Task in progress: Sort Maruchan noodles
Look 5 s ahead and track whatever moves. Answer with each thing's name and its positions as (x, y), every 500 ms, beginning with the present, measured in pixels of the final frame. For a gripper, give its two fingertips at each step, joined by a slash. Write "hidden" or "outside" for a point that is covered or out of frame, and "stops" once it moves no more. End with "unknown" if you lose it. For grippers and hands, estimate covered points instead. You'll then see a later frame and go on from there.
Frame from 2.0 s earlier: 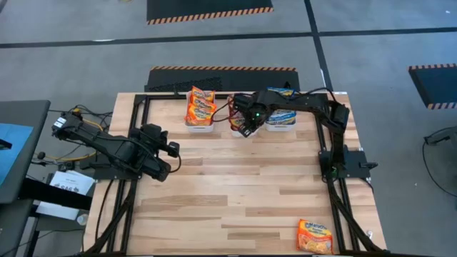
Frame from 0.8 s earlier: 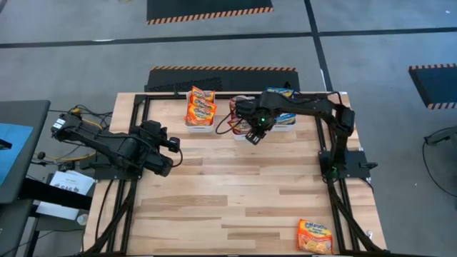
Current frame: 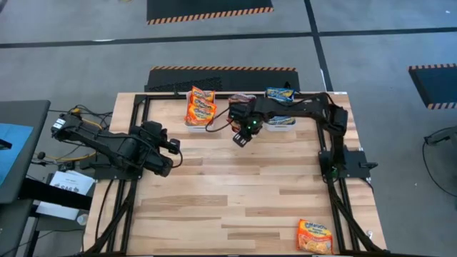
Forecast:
orange noodle packet: (315, 237) (315, 237) (315, 237) (315, 237) (315, 237) (315, 237) (315, 237) (315, 237) (314, 237) (303, 235) (267, 202)
robot's left gripper: (168, 130)/(168, 130) (168, 129)/(168, 129) (170, 130)/(170, 130) (173, 133)/(173, 133) (174, 133)/(174, 133) (175, 139)/(175, 139) (177, 140)/(177, 140) (177, 140)/(177, 140) (178, 141)/(178, 141) (178, 144)/(178, 144) (174, 139)/(174, 139)
robot's right gripper: (246, 138)/(251, 133) (244, 138)/(249, 133) (249, 143)/(253, 137) (280, 179)/(283, 168) (310, 192)/(313, 182) (323, 211)/(327, 203) (325, 225)/(328, 216) (318, 234)/(322, 226) (319, 232)/(320, 230) (306, 229)/(306, 229) (274, 203)/(274, 203)

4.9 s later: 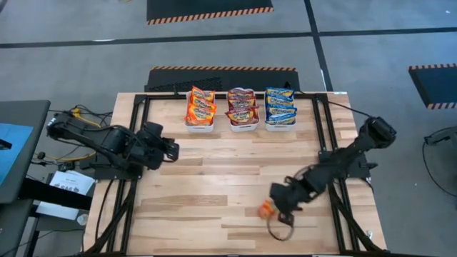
orange noodle packet: (273, 209) (242, 171) (226, 152) (221, 122) (222, 128) (224, 133) (226, 144) (225, 146) (229, 146) stops
robot's left gripper: (175, 140)/(175, 140) (174, 137)/(174, 137) (164, 134)/(168, 137) (178, 124)/(182, 129) (197, 121)/(198, 127) (204, 122)/(205, 127) (213, 129)/(212, 135) (212, 135)/(211, 141) (221, 142)/(220, 147) (227, 143)/(225, 147) (226, 145)/(226, 145)
robot's right gripper: (282, 210)/(282, 210) (250, 175)/(250, 175) (232, 153)/(232, 153) (227, 125)/(227, 125) (227, 122)/(227, 122) (230, 134)/(230, 133) (233, 144)/(233, 144) (233, 146)/(233, 146) (232, 144)/(232, 144) stops

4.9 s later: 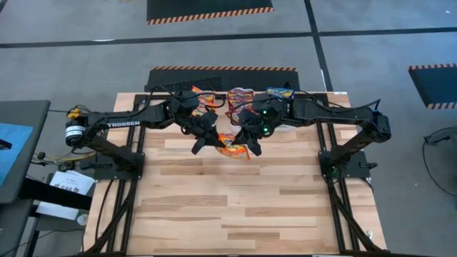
orange noodle packet: (233, 146) (225, 136) (204, 114) (200, 116) stops
robot's left gripper: (226, 145)/(226, 145) (219, 134)/(219, 134) (200, 112)/(200, 112) (196, 109)/(196, 109) (194, 115)/(194, 116) (192, 117)/(193, 118) (195, 114)/(197, 115) (193, 116)/(196, 117) (192, 111)/(194, 111) (192, 99)/(194, 100) (196, 112)/(198, 114)
robot's right gripper: (231, 143)/(231, 142) (232, 133)/(233, 125) (241, 106)/(243, 98) (244, 96)/(247, 90) stops

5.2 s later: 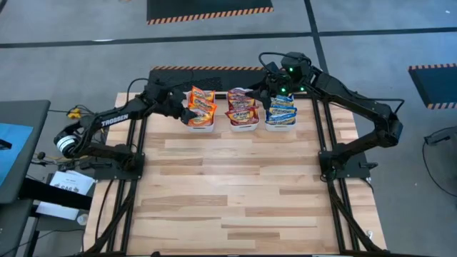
robot's left gripper: (194, 114)/(197, 115) (202, 121)/(204, 122) (200, 112)/(203, 113) (192, 103)/(195, 105) (179, 102)/(182, 105) (189, 134)/(189, 139) (180, 153)/(179, 159) stops
robot's right gripper: (245, 94)/(248, 88) (245, 94)/(248, 88) (245, 94)/(248, 88) (248, 92)/(251, 86) (254, 91)/(258, 84) (247, 122)/(248, 114) (248, 141)/(248, 133) (249, 132)/(247, 123) (306, 128)/(302, 115) (304, 148)/(300, 137) (292, 155)/(290, 145)

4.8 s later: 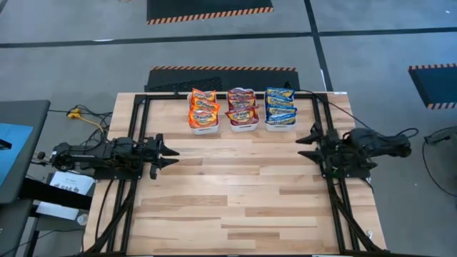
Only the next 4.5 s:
robot's right gripper: (299, 153)/(296, 141) (286, 153)/(285, 144) stops

